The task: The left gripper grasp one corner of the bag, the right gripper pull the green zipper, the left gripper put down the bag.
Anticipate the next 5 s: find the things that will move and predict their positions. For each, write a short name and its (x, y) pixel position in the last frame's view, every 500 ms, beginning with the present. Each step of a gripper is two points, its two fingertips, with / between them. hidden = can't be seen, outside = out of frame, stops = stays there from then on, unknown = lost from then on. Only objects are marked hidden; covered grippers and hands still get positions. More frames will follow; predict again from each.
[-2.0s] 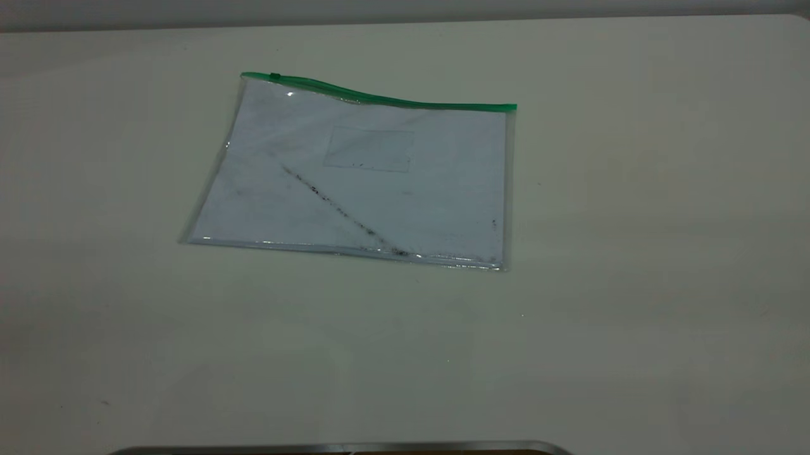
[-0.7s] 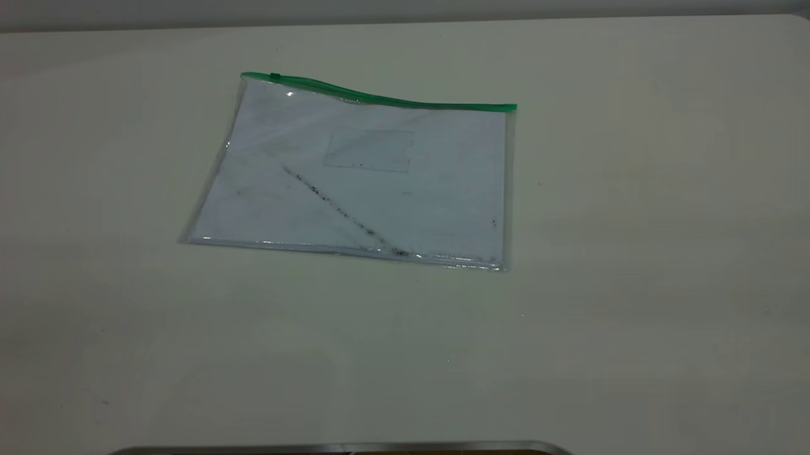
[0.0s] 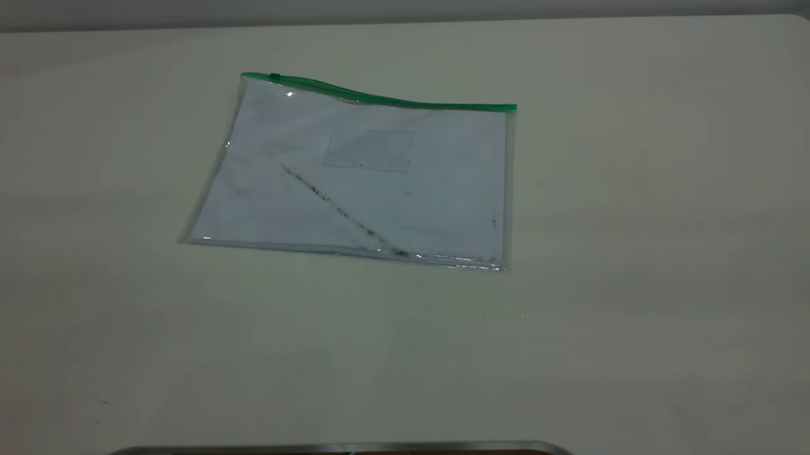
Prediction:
clear document bag with green zipper: (362, 173) (362, 173) (362, 173) (362, 173) (362, 173) (362, 173) (373, 169) (390, 163) (408, 161) (444, 213) (490, 240)
robot's left gripper: outside outside outside (160, 50)/(197, 41) (203, 84)/(234, 77) (227, 112)/(255, 104) (252, 115)/(276, 103) (269, 102)/(271, 102) (340, 49)/(340, 51) (423, 101)/(422, 104) (463, 97)/(461, 101)
robot's right gripper: outside outside outside outside outside outside outside outside (786, 7)/outside (625, 33)/(672, 15) (538, 74)/(575, 54)

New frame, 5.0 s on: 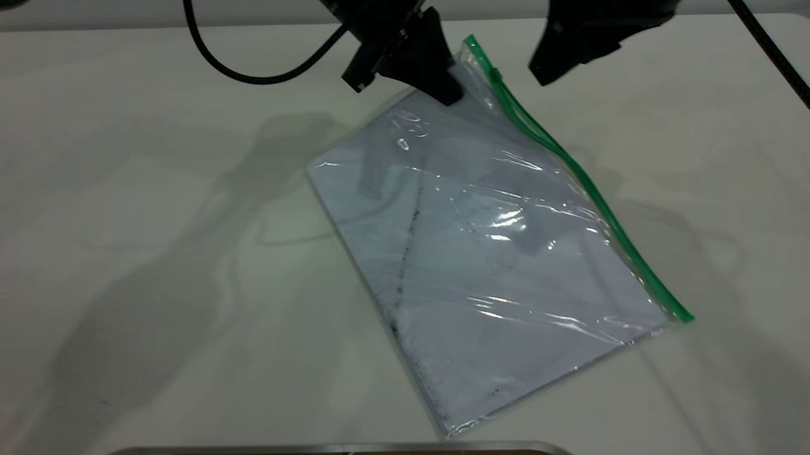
clear document bag with green zipper: (487, 240) (519, 244) (524, 244) (524, 244) (520, 237) (509, 221) (491, 203) (476, 189) (474, 190) (472, 193) (469, 187)
robot's left gripper: (460, 97)/(458, 101) (503, 88)/(501, 92) (506, 86)/(504, 89) (506, 86)/(504, 89) (501, 80)/(499, 83) (504, 60)/(502, 64) (497, 63)/(496, 66) (498, 31)/(497, 34) (498, 28)/(497, 32) (495, 38)/(494, 42) (489, 34)/(488, 38)
robot's right gripper: (544, 77)/(581, 56) (498, 51)/(532, 34) (497, 65)/(528, 50) (505, 82)/(524, 72) (521, 77)/(523, 76) (542, 79)/(544, 78) (540, 102)/(542, 101) (543, 87)/(546, 86) (545, 85)/(548, 84) (548, 109)/(551, 108) (554, 126)/(558, 124)

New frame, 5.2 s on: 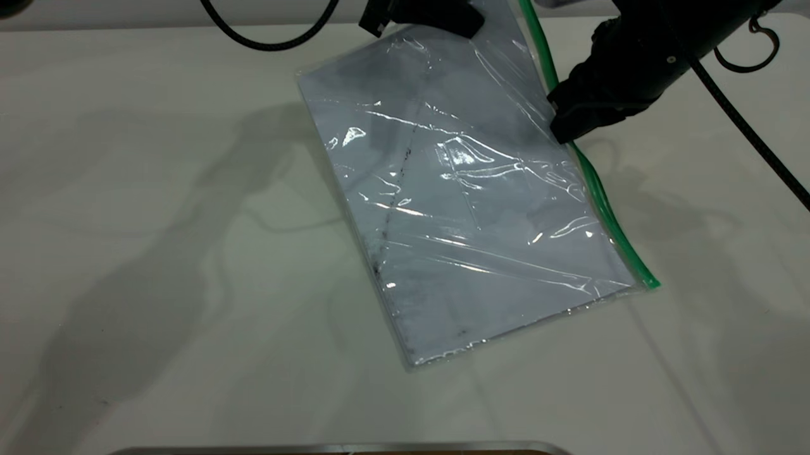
clear document bag with green zipper: (467, 182) (453, 170) (445, 183) (437, 196) (433, 204) (434, 208) stops
robot's left gripper: (481, 24)/(480, 27) (450, 3)/(450, 6) (407, 37)/(407, 40) (395, 46)/(394, 50) (388, 25)/(388, 52) outside outside outside outside outside outside
robot's right gripper: (563, 141)/(567, 139) (585, 170)/(589, 168) (642, 240)/(646, 238) (655, 249)/(664, 245) (638, 244)/(671, 229) (616, 39)/(656, 29) outside outside outside outside outside

